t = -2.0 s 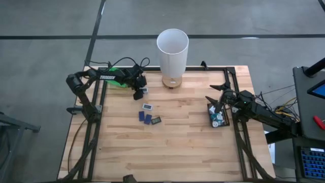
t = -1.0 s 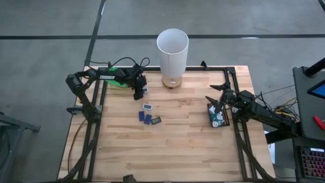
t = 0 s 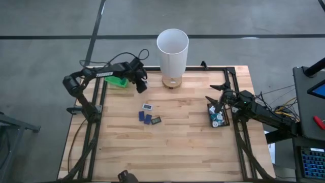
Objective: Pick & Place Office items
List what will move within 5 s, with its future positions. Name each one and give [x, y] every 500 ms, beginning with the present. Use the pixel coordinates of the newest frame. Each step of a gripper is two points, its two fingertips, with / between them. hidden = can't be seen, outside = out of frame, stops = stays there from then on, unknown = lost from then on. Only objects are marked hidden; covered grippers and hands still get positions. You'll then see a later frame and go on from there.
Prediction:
robot's left gripper: [142, 82]/[144, 86] [127, 74]/[131, 77] [117, 77]/[121, 78] [116, 77]/[120, 78] [116, 79]/[120, 80] [116, 80]/[121, 81] [116, 80]/[122, 81] [116, 80]/[123, 82] [117, 80]/[124, 82] [123, 76]/[130, 79] [136, 84]/[140, 90]

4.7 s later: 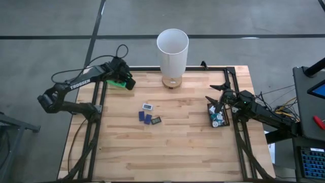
white eraser with dark label: [147, 107] [147, 107] [147, 107] [147, 107] [147, 107] [147, 107] [147, 107] [148, 107] [148, 106] [149, 102] [148, 97]
robot's left gripper: [128, 77]/[133, 82] [143, 89]/[144, 98] [150, 100]/[150, 109] [151, 102]/[150, 111] [150, 102]/[149, 110] [148, 102]/[148, 110] [147, 104]/[147, 112] [147, 104]/[147, 111] [148, 105]/[148, 109] [148, 101]/[149, 105] [147, 95]/[148, 99]

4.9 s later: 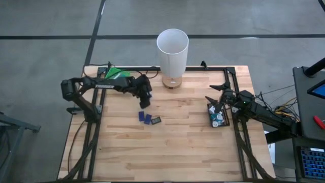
white eraser with dark label: [148, 97] hidden hidden hidden hidden [119, 79] [119, 80] [120, 80] [120, 80] [120, 80] hidden
robot's left gripper: [147, 96]/[149, 99] [144, 92]/[146, 94] [133, 83]/[137, 85] [121, 81]/[125, 82] [117, 77]/[121, 78] [117, 79]/[122, 80] [118, 79]/[122, 80] [118, 80]/[123, 80] [117, 79]/[124, 81] [121, 78]/[127, 79] [126, 85]/[133, 86]

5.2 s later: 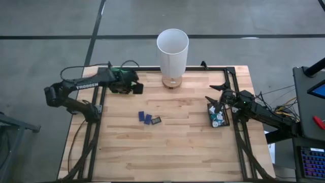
robot's left gripper: [129, 91]/[136, 91] [134, 109]/[141, 108] [138, 113]/[145, 113] [137, 116]/[145, 115] [138, 115]/[145, 114] [137, 115]/[145, 114] [137, 117]/[144, 116] [138, 116]/[143, 116] [139, 116]/[143, 115] [139, 113]/[144, 113] [136, 111]/[141, 110]

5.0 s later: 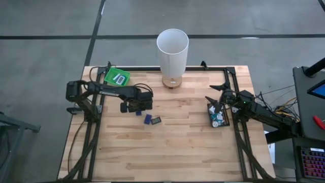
blue eraser: [139, 111] [130, 102] [122, 92] [116, 84] [114, 78] [114, 76] [115, 77] [115, 77] [114, 77] [112, 77] hidden
robot's left gripper: [136, 111]/[141, 110] [128, 103]/[133, 102] [119, 91]/[124, 90] [114, 84]/[119, 82] [111, 78]/[116, 77] [112, 76]/[117, 74] [113, 77]/[118, 76] [114, 78]/[119, 77] [113, 78]/[120, 77] [118, 75]/[125, 74] [128, 88]/[134, 88]

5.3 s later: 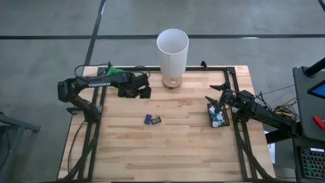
robot's left gripper: [134, 96]/[142, 96] [140, 104]/[149, 105] [141, 112]/[150, 113] [143, 115]/[152, 116] [143, 115]/[152, 116] [143, 115]/[152, 116] [143, 115]/[152, 116] [144, 115]/[151, 116] [145, 116]/[150, 116] [145, 115]/[150, 116] [144, 113]/[149, 114]

